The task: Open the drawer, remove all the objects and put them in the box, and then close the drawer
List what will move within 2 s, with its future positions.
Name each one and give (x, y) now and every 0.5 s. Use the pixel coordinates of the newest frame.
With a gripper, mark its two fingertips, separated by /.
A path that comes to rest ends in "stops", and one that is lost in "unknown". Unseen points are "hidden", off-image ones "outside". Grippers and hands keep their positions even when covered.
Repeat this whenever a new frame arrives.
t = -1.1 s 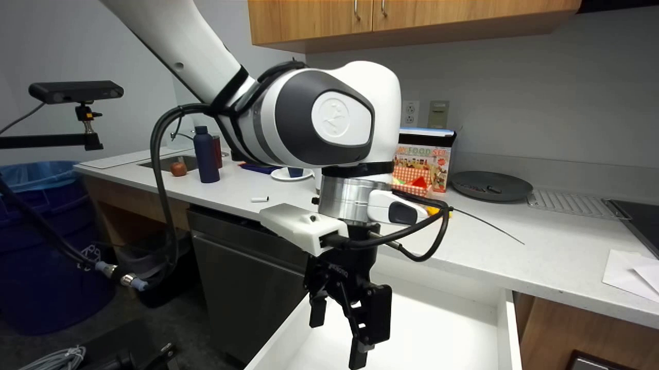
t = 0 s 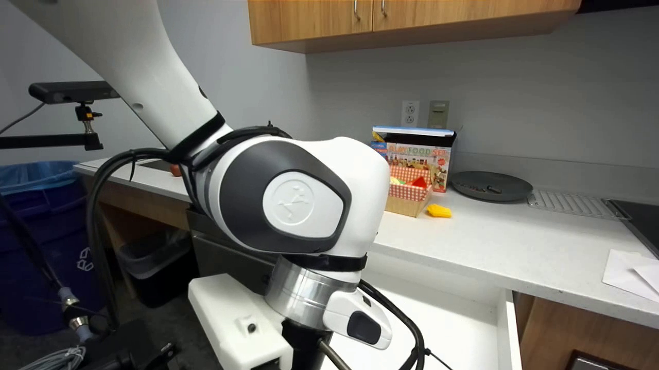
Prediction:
white drawer with wooden front: (389, 341) (389, 341) (389, 341) (391, 335) (402, 321)
gripper: outside outside outside outside outside/(342, 341)

